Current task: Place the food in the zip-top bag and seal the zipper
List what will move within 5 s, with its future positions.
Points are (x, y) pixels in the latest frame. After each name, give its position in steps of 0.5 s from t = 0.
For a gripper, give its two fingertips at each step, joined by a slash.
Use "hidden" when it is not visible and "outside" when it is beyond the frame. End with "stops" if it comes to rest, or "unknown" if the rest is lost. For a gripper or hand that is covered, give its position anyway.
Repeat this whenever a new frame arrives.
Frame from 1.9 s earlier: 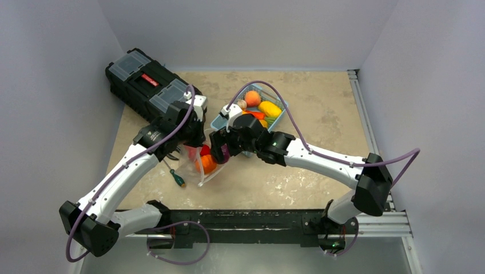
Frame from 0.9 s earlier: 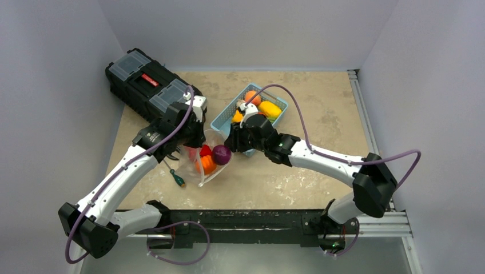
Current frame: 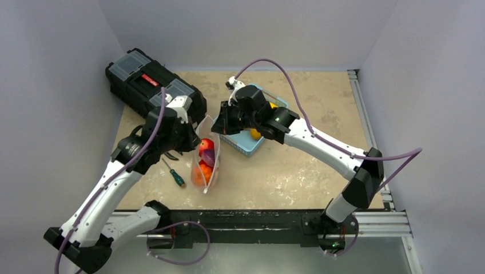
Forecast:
yellow-orange oval fruit: (257, 130) (257, 130) (257, 129) (257, 129) (257, 130) (256, 130) (256, 125) (233, 119) (213, 134) (205, 145) (206, 150)
robot's right gripper: (212, 129)/(212, 129) (209, 120)/(222, 116) (240, 91)/(261, 95) (245, 115)/(261, 120) (248, 123)/(262, 127) (250, 126)/(263, 130) (252, 123)/(263, 125) (237, 122)/(249, 123) (214, 126)/(220, 123) (205, 146)/(211, 142) (206, 148)/(216, 145)

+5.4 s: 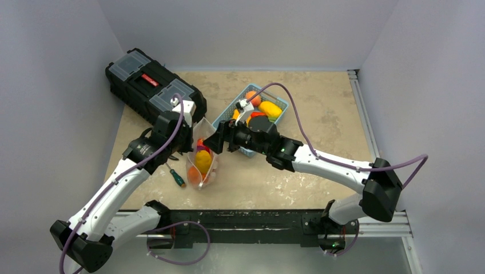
yellow-orange oval fruit: (203, 161) (202, 161) (209, 159) (213, 157) (208, 156) stops
yellow bell pepper: (240, 119) (240, 119) hidden hidden (240, 119) (240, 119) (240, 119) (242, 114) (230, 120) (198, 141) (198, 150)
robot's right gripper: (203, 142)/(217, 137) (206, 139)/(221, 134) (207, 143)/(207, 143) (200, 136)/(209, 132) (231, 90)/(250, 93) (233, 112)/(252, 117) (232, 114)/(248, 118) (237, 115)/(252, 119) (233, 105)/(247, 105) (199, 145)/(204, 132) (194, 153)/(204, 137)

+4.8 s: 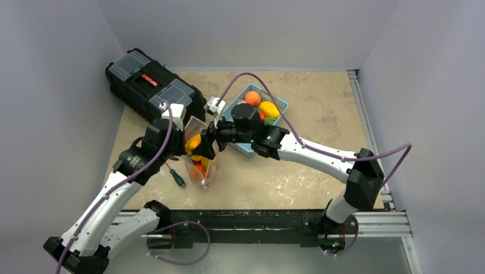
yellow bell pepper: (196, 145) (200, 158) (198, 164) (197, 166) stops
orange carrot: (255, 116) (255, 116) (255, 116) (255, 116) (254, 116) hidden hidden (242, 97) (212, 115) (197, 123) (198, 133)
round orange peach: (252, 98) (252, 98) (252, 98) (252, 98) hidden hidden (260, 101) hidden (261, 102) stops
white garlic bulb: (241, 104) (241, 104) (241, 104) (241, 104) hidden hidden hidden hidden hidden (251, 113) (251, 113)
robot's right gripper: (193, 150)/(202, 136) (195, 157)/(207, 138) (205, 130)/(220, 116) (242, 99)/(260, 94) (251, 117)/(262, 109) (251, 120)/(259, 112) (251, 118)/(254, 115) (242, 101)/(246, 99) (212, 118)/(215, 117) (197, 122)/(199, 118) (197, 138)/(198, 131)

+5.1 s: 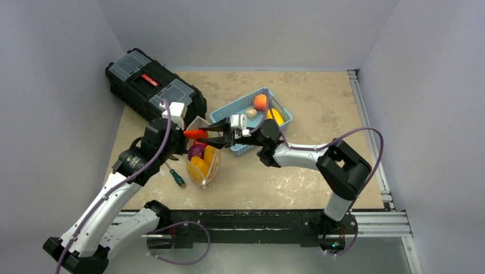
orange carrot: (199, 135) (206, 136) (212, 140) (212, 141) (212, 141) hidden hidden hidden hidden (208, 145) (204, 144)
robot's right gripper: (199, 138)/(199, 131) (200, 140)/(200, 124) (197, 138)/(202, 119) (201, 112)/(209, 108) (203, 133)/(209, 129) (204, 143)/(210, 138) (189, 163)/(195, 159) (188, 148)/(195, 141) (195, 152)/(202, 144) (203, 143)/(210, 135) (213, 147)/(217, 140)

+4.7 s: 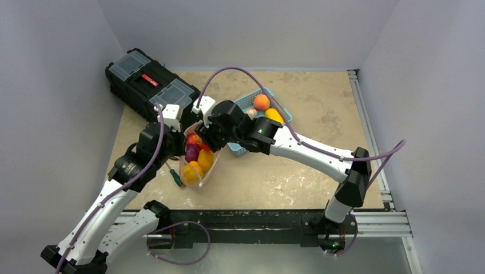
purple onion: (192, 152) (193, 152) (193, 152) (193, 152) (193, 152) (193, 153) (193, 153) (195, 155) (195, 156) (197, 159) (201, 162)
small orange pumpkin: (190, 175) (190, 175) (190, 175) (190, 175) (190, 175) (190, 175) (190, 175) (190, 174) (189, 174) (204, 177) (215, 176)
yellow bell pepper: (193, 172) (194, 172) (194, 172) (194, 172) (194, 172) (194, 173) (195, 174) (196, 175) (196, 174) (203, 169) (211, 167)
robot's left gripper: (187, 139)/(187, 139) (188, 139)/(188, 139) (188, 139)/(188, 139) (188, 139)/(188, 139) (188, 139)/(188, 139) (189, 139)/(189, 139) (189, 139)/(189, 139) (190, 142)/(190, 142) (193, 144)/(193, 144) (188, 141)/(188, 141) (179, 138)/(197, 139)
robot's right gripper: (203, 141)/(210, 133) (214, 149)/(218, 142) (214, 153)/(217, 149) (217, 154)/(220, 150) (213, 154)/(216, 150) (206, 150)/(209, 147) (202, 150)/(214, 144) (198, 187)/(213, 176) (200, 189)/(213, 183) (205, 174)/(205, 173) (225, 151)/(225, 151)

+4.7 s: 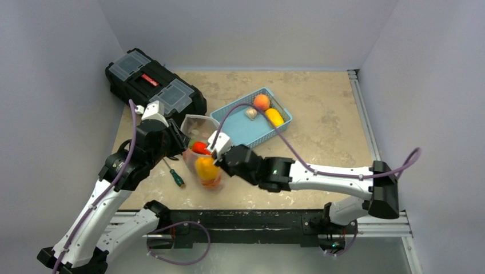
clear zip-top bag: (202, 151) (208, 153) (214, 154) (214, 151) (214, 148) (213, 148) (213, 152) (214, 159) (214, 163) stops
purple onion: (199, 160) (202, 162) (206, 164) (207, 164) (208, 164) (207, 164) (206, 166) (205, 168) stops
small orange pumpkin: (211, 179) (219, 173) (226, 169) (230, 172) (230, 171) (230, 171) (230, 172) (231, 174) stops
yellow bell pepper: (206, 167) (215, 166) (223, 166) (224, 164) (224, 161) (224, 162) (223, 164) (224, 169) stops
orange carrot: (201, 148) (209, 151) (217, 153) (217, 151) (219, 147) (217, 147) (214, 150) (211, 154) (209, 154) hidden hidden
robot's left gripper: (184, 140)/(189, 138) (192, 136)/(207, 145) (219, 147)/(225, 159) (217, 154)/(219, 157) (218, 152)/(218, 152) (219, 154)/(219, 154) (213, 134)/(224, 148) (229, 137)/(235, 159) (232, 142)/(235, 157) (226, 152)/(226, 152) (224, 154)/(224, 154)
robot's right gripper: (218, 157)/(218, 157) (222, 156)/(222, 156) (228, 155)/(228, 155) (232, 152)/(232, 152) (230, 161)/(239, 147) (228, 151)/(233, 141) (226, 150)/(227, 150) (232, 152)/(232, 152) (233, 154)/(233, 154) (232, 151)/(233, 145) (231, 151)/(232, 145)

